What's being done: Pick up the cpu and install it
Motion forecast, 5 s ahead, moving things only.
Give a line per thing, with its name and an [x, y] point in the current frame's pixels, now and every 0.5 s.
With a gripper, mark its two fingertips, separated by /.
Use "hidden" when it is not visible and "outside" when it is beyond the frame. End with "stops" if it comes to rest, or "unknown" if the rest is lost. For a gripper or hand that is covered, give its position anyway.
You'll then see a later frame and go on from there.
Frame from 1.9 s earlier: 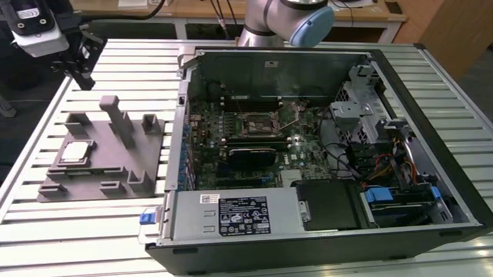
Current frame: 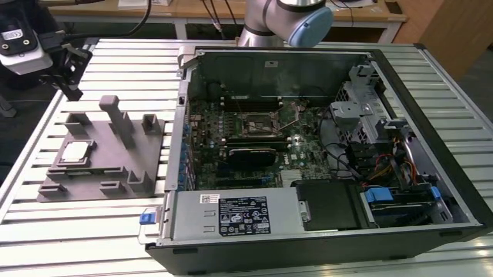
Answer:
gripper: [84, 104]/[84, 104] [81, 106]/[80, 106] [78, 107]/[78, 107] [76, 108]/[76, 108] [76, 108]/[76, 108] [76, 108]/[75, 108] [70, 116]/[70, 116] [70, 116]/[70, 116] [70, 117]/[70, 117] [71, 120]/[70, 120] [71, 123]/[71, 123]

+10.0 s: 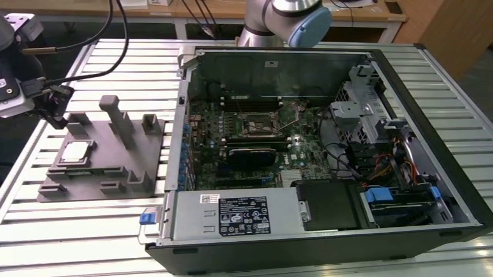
gripper: [69, 132]/[69, 132] [69, 135]/[69, 135] [71, 138]/[71, 138] [72, 141]/[72, 141] [73, 143]/[73, 143] [74, 146]/[74, 146] [75, 148]/[75, 148] [77, 149]/[76, 149] stops

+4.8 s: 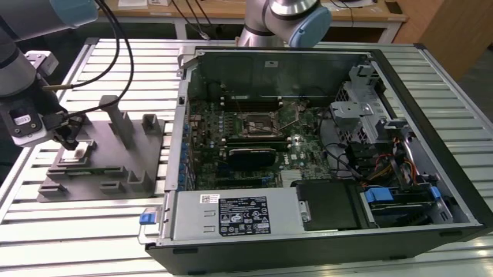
gripper: [80, 151]/[80, 151] [80, 152]/[80, 152] [81, 153]/[81, 153] [81, 153]/[81, 153] [82, 153]/[80, 153] [86, 153]/[76, 153] [91, 153]/[71, 152] stops

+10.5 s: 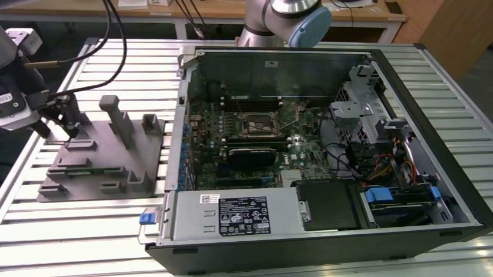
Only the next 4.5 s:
silver square CPU: [59, 132] [53, 126] [48, 120] [42, 114] [36, 106] [29, 97] [22, 89] [17, 83] [15, 81] [14, 79]
gripper: [80, 139]/[58, 140] [76, 134]/[52, 134] [71, 128]/[47, 128] [66, 121]/[41, 122] [61, 114]/[35, 114] [55, 106]/[29, 107] [50, 99]/[23, 99] [45, 92]/[17, 92] stops

